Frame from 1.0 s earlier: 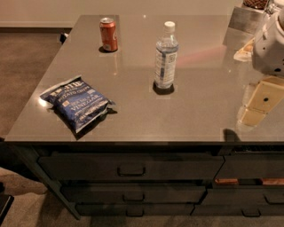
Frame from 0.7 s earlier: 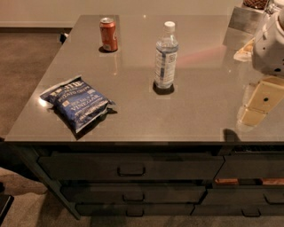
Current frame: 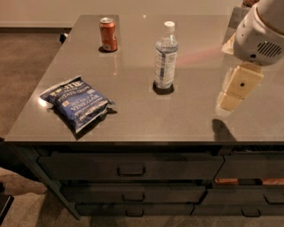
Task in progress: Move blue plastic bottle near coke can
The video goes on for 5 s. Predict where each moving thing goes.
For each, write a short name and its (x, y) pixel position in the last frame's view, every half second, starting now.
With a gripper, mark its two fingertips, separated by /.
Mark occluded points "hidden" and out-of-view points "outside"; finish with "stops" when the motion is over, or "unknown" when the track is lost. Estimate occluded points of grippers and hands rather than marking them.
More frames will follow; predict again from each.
clear plastic bottle with blue label: (166, 57) (166, 57) (166, 57) (166, 57) (166, 57) (166, 57) (165, 56) (165, 55) (164, 54) (159, 51) (150, 43)
robot gripper with tan fingers: (222, 113)/(229, 74) (198, 98)/(211, 66) (177, 79)/(195, 54) (162, 65)/(183, 45) (154, 62)/(177, 42) (147, 59)/(171, 40) (146, 55)/(168, 39) (149, 51)/(166, 39) (151, 47)/(164, 40) (146, 43)/(159, 36) (137, 35)/(150, 29)

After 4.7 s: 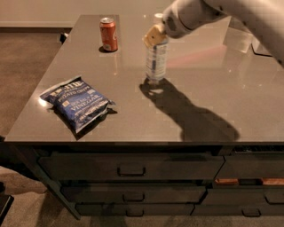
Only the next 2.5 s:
clear plastic bottle with blue label: (157, 50) (146, 40) (134, 31) (125, 29) (119, 28) (118, 29)
robot gripper with tan fingers: (145, 42)/(157, 35) (134, 32)/(146, 26) (123, 23)/(135, 17) (113, 21)/(126, 15) (107, 20)/(119, 15) (106, 21)/(119, 15)

